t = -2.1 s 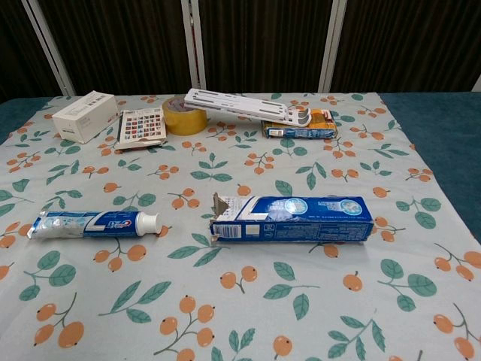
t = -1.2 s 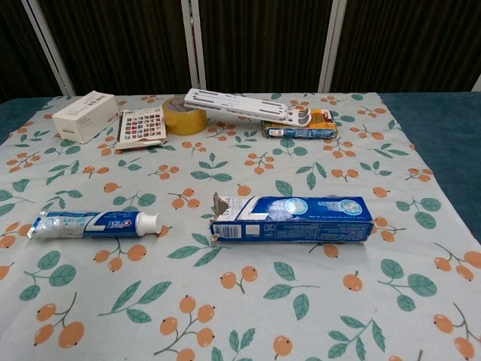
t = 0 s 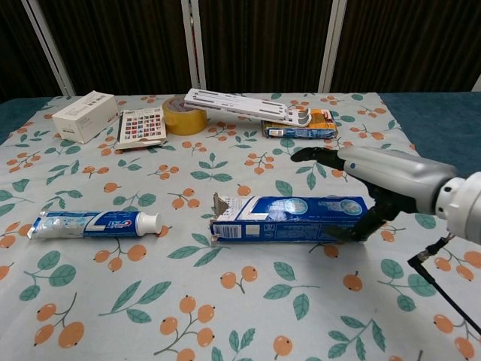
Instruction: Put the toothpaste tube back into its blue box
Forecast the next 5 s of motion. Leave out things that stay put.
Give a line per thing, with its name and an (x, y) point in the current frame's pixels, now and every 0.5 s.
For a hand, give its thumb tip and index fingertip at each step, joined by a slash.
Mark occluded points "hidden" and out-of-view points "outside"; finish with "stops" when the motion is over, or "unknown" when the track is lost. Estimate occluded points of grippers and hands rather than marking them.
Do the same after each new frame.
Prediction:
blue toothpaste box: (291, 220) (291, 220) (290, 212) (343, 174) (389, 137) (407, 114) (413, 108) (412, 119) (407, 133) (406, 129) (406, 124)
toothpaste tube with white cap: (95, 224) (95, 224) (95, 224) (95, 224) (95, 224) (95, 224) (86, 219) (86, 120) (130, 57) (186, 57) (234, 64)
left robot hand: outside outside outside outside outside (82, 238)/(102, 202) (81, 229)/(84, 204) (81, 132)/(80, 107) (121, 69)/(118, 40) (173, 69)/(171, 38) (220, 77)/(221, 45)
right robot hand: (328, 230)/(292, 158) (314, 234)/(288, 171) (302, 230)/(286, 188) (353, 193)/(339, 145) (404, 162)/(389, 106) (427, 144)/(416, 85) (434, 139)/(423, 79) (432, 148)/(420, 89) (426, 161)/(412, 102) (426, 160)/(413, 100) (427, 156)/(415, 96)

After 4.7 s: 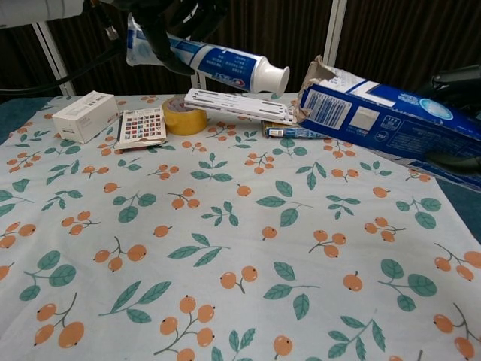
blue toothpaste box: (406, 125) (406, 123) (404, 133) (415, 84) (449, 41) (470, 13) (470, 9) hidden hidden hidden hidden
toothpaste tube with white cap: (206, 61) (253, 66) (280, 62) (325, 21) hidden hidden hidden hidden hidden hidden hidden
left robot hand: (192, 73)/(191, 41) (239, 80)/(240, 48) (265, 73)/(275, 44) (307, 45)/(338, 17) outside outside outside outside outside outside outside
right robot hand: (428, 157)/(415, 98) (426, 155)/(415, 95) (423, 162)/(411, 102) (434, 111)/(431, 56) outside outside outside outside outside outside outside

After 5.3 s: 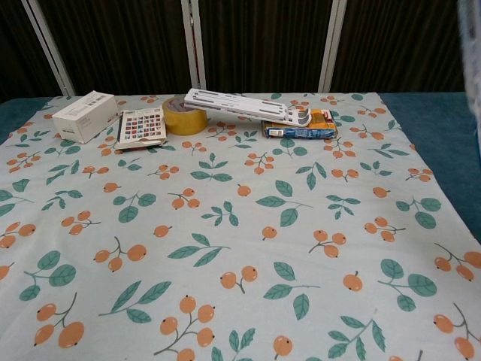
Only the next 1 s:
blue toothpaste box: (477, 86) (431, 224) (408, 242)
right robot hand: outside (410, 220)/(413, 165) (387, 242)/(371, 171)

